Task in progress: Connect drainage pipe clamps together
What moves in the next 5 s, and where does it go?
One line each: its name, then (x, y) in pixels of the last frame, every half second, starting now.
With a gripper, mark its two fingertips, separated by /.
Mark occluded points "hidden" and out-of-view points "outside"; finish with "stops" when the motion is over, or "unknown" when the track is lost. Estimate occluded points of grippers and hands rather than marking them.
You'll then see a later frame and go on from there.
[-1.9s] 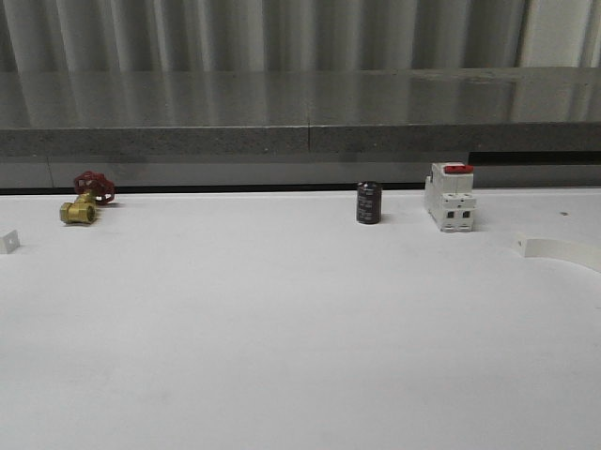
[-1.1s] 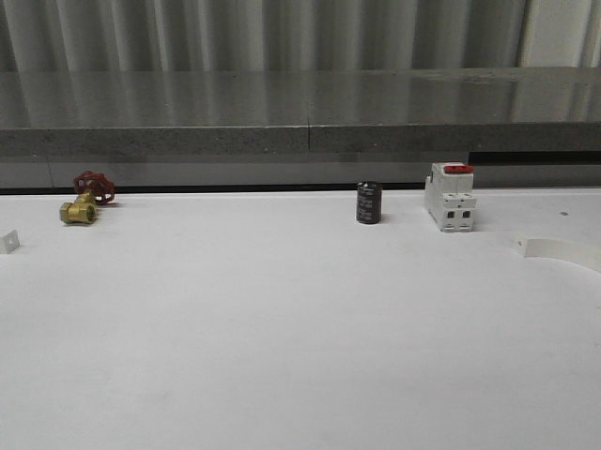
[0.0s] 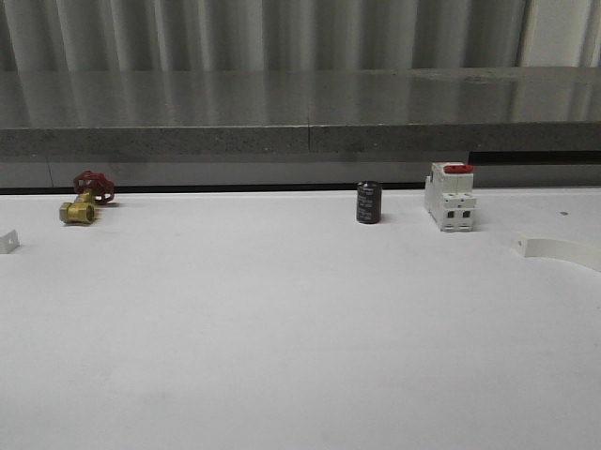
white half-ring pipe clamp: (6, 244) (6, 244) (5, 240) (4, 231) (3, 221) (37, 205) (186, 243) (213, 283) (225, 308) stops
robot's left gripper: outside outside outside outside outside outside/(8, 212) (148, 248)/(165, 249) (188, 299)/(206, 300) (178, 303)/(217, 305) (172, 205)/(194, 206) outside

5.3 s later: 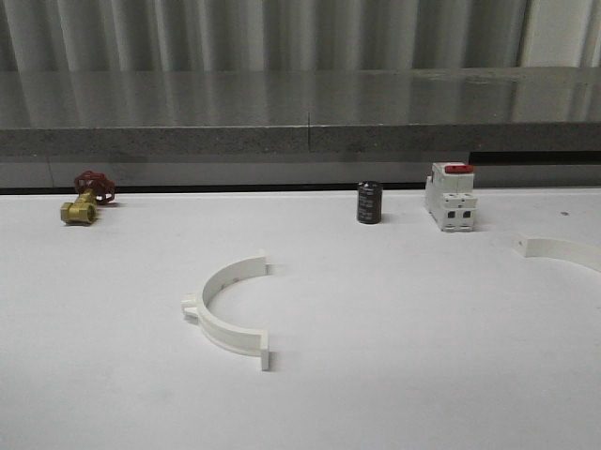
white half-ring pipe clamp: (577, 261) (577, 261) (577, 261) (577, 261) (577, 261) (577, 261) (577, 261) (577, 261) (566, 258) (511, 246) (455, 234)
robot's right gripper: outside outside outside outside outside outside outside outside outside outside (480, 241)/(506, 242)

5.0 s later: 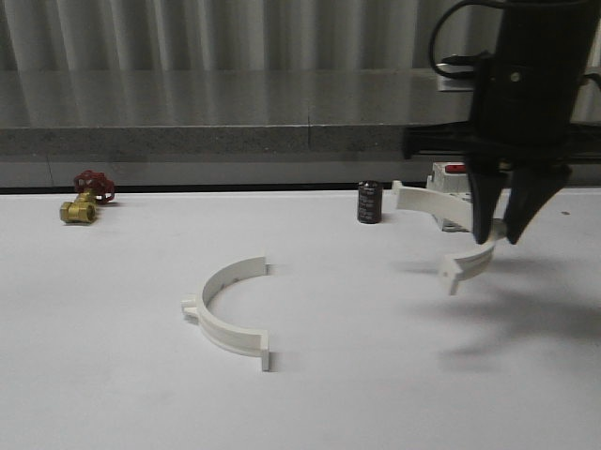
white half-ring pipe clamp: (455, 234) (381, 266) (320, 294) (316, 305) stops
robot's right gripper: (480, 241)/(506, 242) (372, 265)/(397, 266) (335, 291)/(359, 292) (334, 305)/(357, 306) (309, 293)/(357, 294) (377, 198)/(382, 197) (572, 148)/(572, 148) outside outside outside outside

